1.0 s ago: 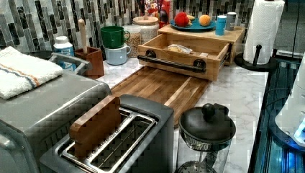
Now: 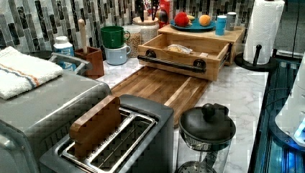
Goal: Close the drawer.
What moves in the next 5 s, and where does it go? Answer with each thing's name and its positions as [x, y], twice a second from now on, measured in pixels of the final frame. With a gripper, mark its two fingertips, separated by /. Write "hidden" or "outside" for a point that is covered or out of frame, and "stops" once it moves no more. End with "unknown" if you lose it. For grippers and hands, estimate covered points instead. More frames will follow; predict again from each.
wooden drawer with black handle: [185, 55] [185, 55] [185, 55] [185, 55] [185, 55] [185, 55] [185, 54] [187, 53] [188, 52] [191, 50] [196, 45]
black robot gripper: [142, 21]/[153, 20] [139, 27]/[155, 24] [144, 40]/[153, 36] [150, 53]/[153, 50] [157, 64]/[160, 62] [165, 75]/[167, 74] [170, 80]/[172, 79] [170, 76]/[172, 76] [170, 73]/[172, 72] [172, 68]/[173, 67] [179, 62]/[180, 61]

